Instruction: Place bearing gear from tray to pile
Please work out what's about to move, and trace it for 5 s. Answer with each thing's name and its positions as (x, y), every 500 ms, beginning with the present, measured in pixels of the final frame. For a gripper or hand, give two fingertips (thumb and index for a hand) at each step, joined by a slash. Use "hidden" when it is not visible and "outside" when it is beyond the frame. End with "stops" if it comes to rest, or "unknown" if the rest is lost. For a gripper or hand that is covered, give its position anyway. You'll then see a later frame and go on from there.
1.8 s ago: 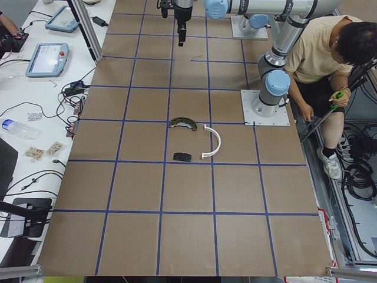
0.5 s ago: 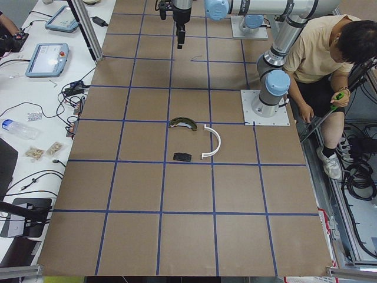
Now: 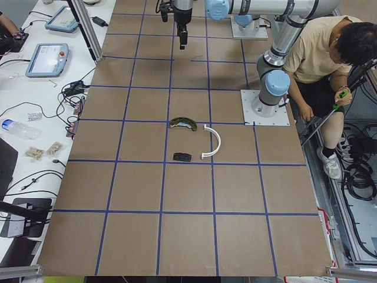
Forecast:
small black bearing gear: hidden hidden hidden hidden hidden hidden hidden hidden (171, 30) (174, 46) (178, 60)
hand on the right: (336, 96)/(335, 101) (334, 99)/(334, 104) (333, 100)/(333, 105) (332, 98)/(332, 103) (332, 96)/(332, 101) (332, 95)/(332, 99) (332, 92)/(332, 97) (331, 90)/(331, 94) stops
robot's right gripper: outside outside outside outside outside outside outside outside (171, 25)/(171, 23) (176, 52)/(176, 50) (180, 62)/(180, 60)

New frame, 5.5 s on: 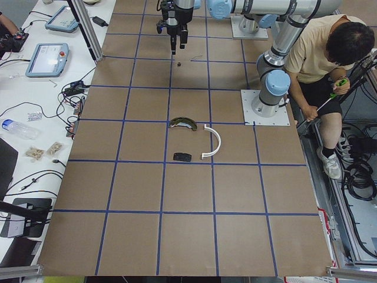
small black bearing gear: (179, 64) (179, 64) (179, 64) (179, 64) (180, 65) (180, 66) (179, 65) (178, 65) (175, 74) (171, 83) (169, 93)
hand on the right: (334, 88)/(335, 93) (330, 86)/(330, 91) (326, 84)/(326, 89) (323, 83)/(322, 88) (319, 84)/(320, 89) (316, 86)/(317, 90) (317, 85)/(318, 90) (319, 84)/(319, 89) stops
robot's left gripper: (182, 49)/(180, 37) (181, 55)/(179, 43) (178, 63)/(177, 53) (180, 66)/(179, 57) (182, 68)/(181, 59) (181, 68)/(180, 59) (181, 68)/(180, 62) (178, 64)/(178, 62) (170, 63)/(169, 61) (167, 73)/(167, 70) (170, 97)/(171, 94)
robot's right gripper: (174, 55)/(175, 49) (167, 23)/(166, 16) outside outside outside outside outside outside outside outside outside

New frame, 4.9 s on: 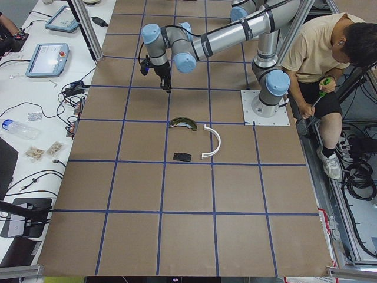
small black bearing gear: (168, 91) (172, 108) (176, 124) (180, 141) stops
small black bearing gear: hidden hidden hidden (173, 42) (176, 50) (179, 59) (182, 65) stops
robot's left gripper: (169, 93)/(170, 90) (176, 122)/(177, 119) (181, 137)/(182, 134) (180, 141)/(182, 130) (173, 136)/(176, 122) (168, 106)/(171, 91) (173, 61)/(173, 49) (183, 50)/(182, 39) (182, 60)/(181, 50) (183, 67)/(183, 57) (185, 69)/(184, 61)
robot's right gripper: outside outside (163, 16)/(162, 14) (173, 44)/(172, 41) (181, 59)/(181, 56) (181, 62)/(181, 59) (166, 34)/(167, 26) outside outside stops

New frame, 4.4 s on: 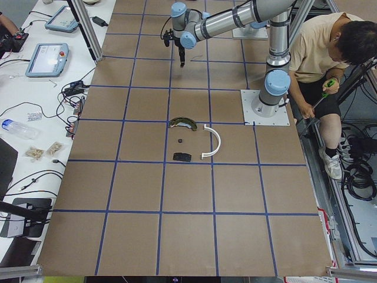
small black bearing gear: (182, 65) (182, 65) (182, 65) (182, 65) (179, 67) (176, 70) (176, 82) (180, 105) (184, 127) (185, 133) (185, 134)
hand on the left: (314, 114)/(311, 119) (314, 114)/(311, 119) (314, 114)/(311, 119) (314, 114)/(311, 119) (312, 114)/(308, 119) (310, 115)/(305, 119) (307, 116)/(303, 120) (303, 116)/(301, 120) (300, 116)/(300, 121) stops
hand on the right: (324, 85)/(324, 90) (324, 85)/(324, 90) (324, 85)/(324, 90) (325, 85)/(325, 90) (313, 80)/(313, 85) (302, 75)/(302, 80) (296, 73)/(296, 77) (295, 73)/(295, 78) stops
robot's left gripper: (183, 65)/(182, 56) (185, 69)/(184, 60) (184, 70)/(184, 61) (183, 68)/(183, 65) (180, 65)/(180, 62) (175, 65)/(175, 62) (177, 88)/(178, 85) (182, 121)/(182, 118) (186, 132)/(187, 129) (185, 135)/(186, 132) (185, 138)/(186, 128)

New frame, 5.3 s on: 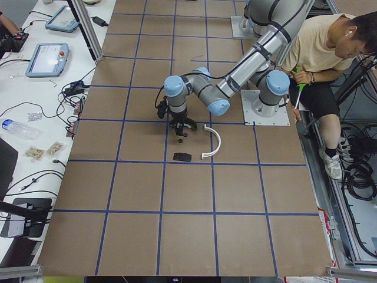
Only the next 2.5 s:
robot's left gripper: (181, 135)/(184, 121) (178, 104)/(179, 90) (182, 59)/(182, 47) (189, 50)/(189, 38) (186, 46)/(186, 34) (182, 45)/(182, 33)

